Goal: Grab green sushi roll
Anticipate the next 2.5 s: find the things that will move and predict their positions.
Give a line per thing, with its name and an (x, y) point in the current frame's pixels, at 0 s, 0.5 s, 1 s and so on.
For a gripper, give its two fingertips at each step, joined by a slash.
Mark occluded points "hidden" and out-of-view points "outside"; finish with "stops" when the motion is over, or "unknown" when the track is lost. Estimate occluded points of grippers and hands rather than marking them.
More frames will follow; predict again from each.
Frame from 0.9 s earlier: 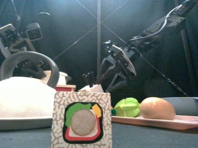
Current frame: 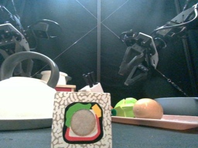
brown egg: (148, 109) (150, 109) (151, 109) (155, 109) stops
robot's left gripper: (33, 78)/(25, 71) (36, 84)/(26, 82) (35, 90)/(25, 88) (33, 96)/(22, 95) (34, 93)/(26, 92) (42, 82)/(36, 77)
robot's right gripper: (122, 69)/(127, 80) (122, 71)/(127, 81) (122, 71)/(127, 81) (123, 72)/(127, 82) (122, 73)/(127, 83) (113, 66)/(117, 75)

